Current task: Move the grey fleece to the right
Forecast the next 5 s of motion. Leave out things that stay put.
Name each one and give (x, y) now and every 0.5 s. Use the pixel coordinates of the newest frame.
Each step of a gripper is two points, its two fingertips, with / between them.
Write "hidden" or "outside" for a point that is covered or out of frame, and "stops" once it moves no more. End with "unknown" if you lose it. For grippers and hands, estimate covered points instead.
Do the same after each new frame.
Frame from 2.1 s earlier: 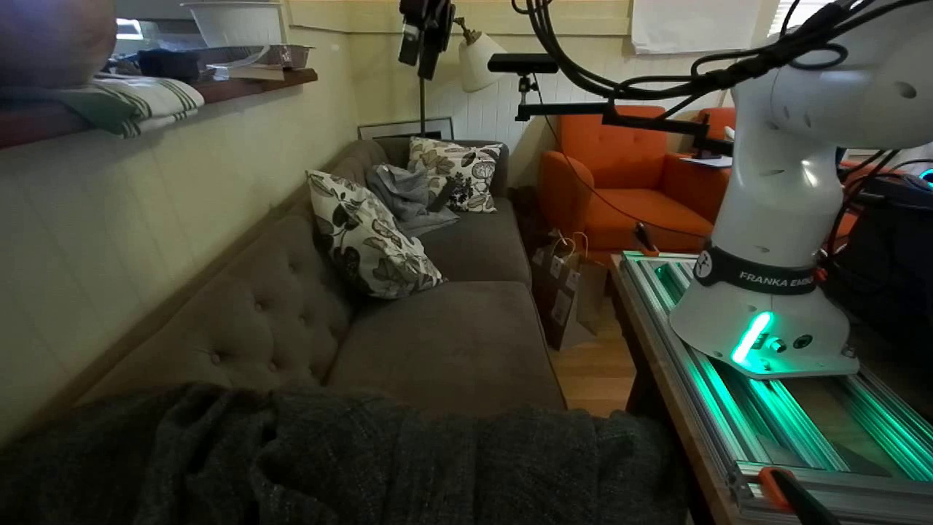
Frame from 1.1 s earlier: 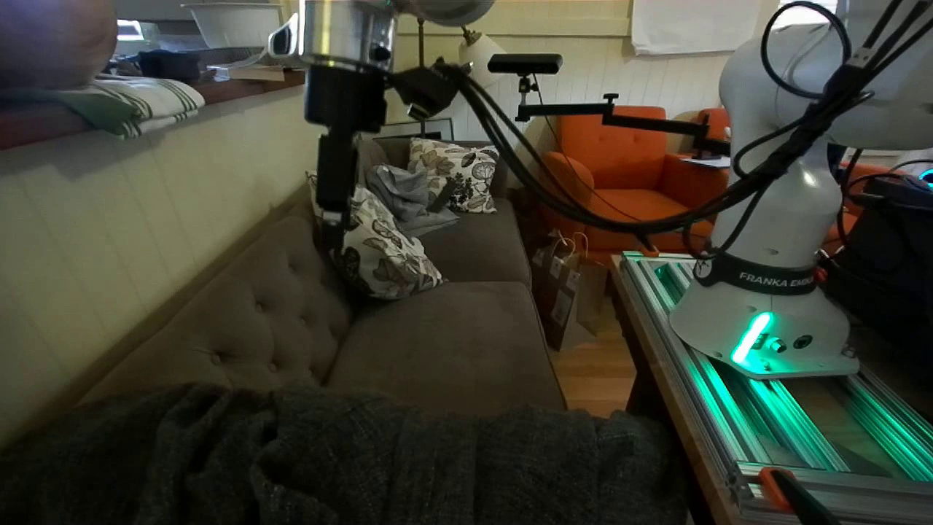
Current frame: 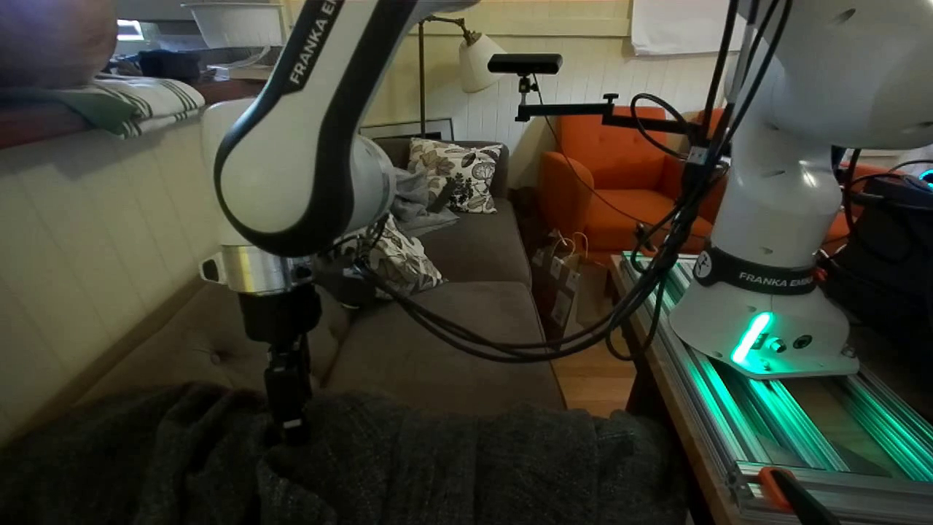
dark grey fleece blanket: (338, 462) (338, 462) (337, 458) (333, 445) (328, 428) (331, 421) (349, 398) (351, 390) (350, 388) (354, 382) (357, 381)
gripper: (304, 401)/(299, 437) (287, 423)/(284, 438) (283, 411)/(282, 413) (284, 280)/(283, 281) (305, 231)/(304, 232) (327, 189)/(326, 190) (396, 136)/(395, 137) (416, 116)/(414, 117) (399, 106)/(398, 107) (404, 88)/(403, 89) (404, 93)/(403, 94)

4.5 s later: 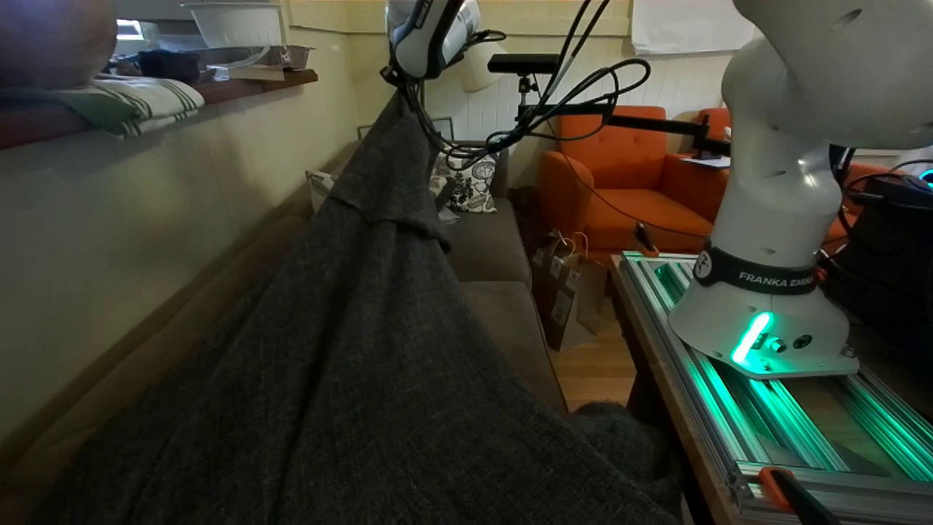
dark grey fleece blanket: (354, 382) (357, 381) (358, 376) (359, 370) (360, 366) (358, 371) (355, 388) (353, 396) (357, 411) (357, 417) (357, 419)
gripper: (404, 88)/(403, 89) (404, 93)/(403, 94) (404, 87)/(402, 88) (408, 72)/(406, 73) (415, 63)/(413, 64) (402, 83)/(401, 84) (374, 108)/(372, 109) (368, 128)/(367, 129) (386, 138)/(378, 145) (387, 126)/(377, 133) (373, 175)/(382, 186)

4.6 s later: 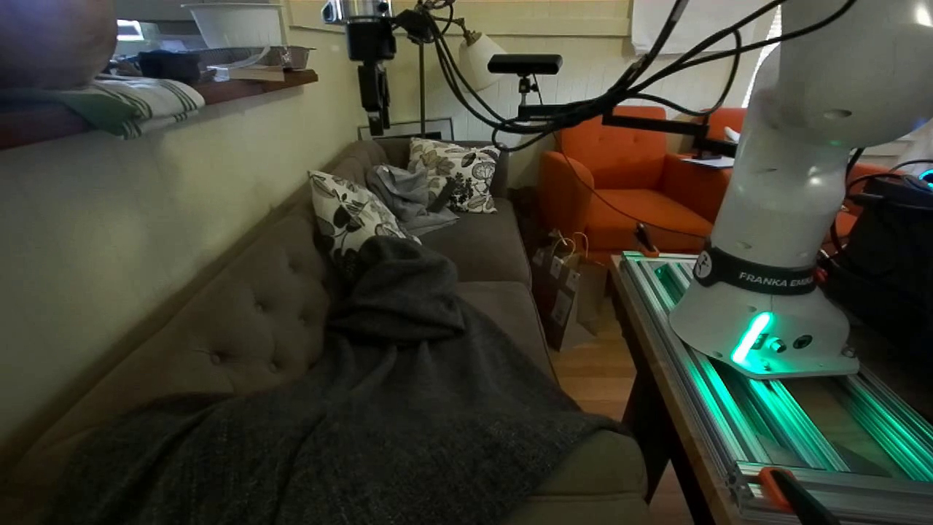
dark grey fleece blanket: (357, 419) (357, 419) (357, 419) (357, 419) (357, 419) (357, 419) (357, 418) (357, 415) (359, 407) (365, 393) (386, 366)
gripper: (385, 129)/(379, 136) (368, 194)/(382, 208) (370, 216)/(392, 232) (311, 283)/(349, 298) (242, 397)/(304, 405) (215, 487)/(282, 479) (227, 495)/(257, 489) (230, 444)/(233, 444) (279, 323)/(281, 323) (290, 302)/(291, 303) (345, 215)/(345, 215)

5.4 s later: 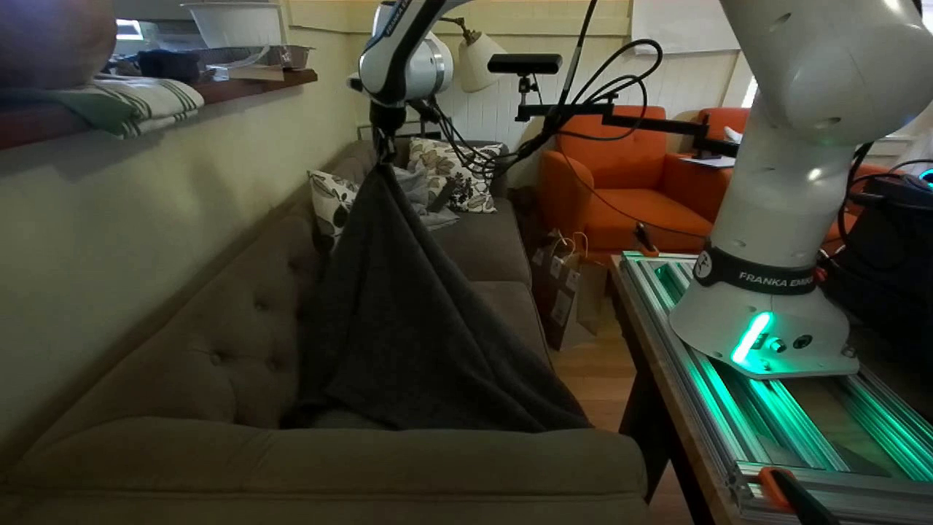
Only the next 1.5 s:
gripper: (381, 170)/(382, 171) (378, 165)/(380, 171) (320, 227)/(330, 243) (372, 219)/(391, 227)

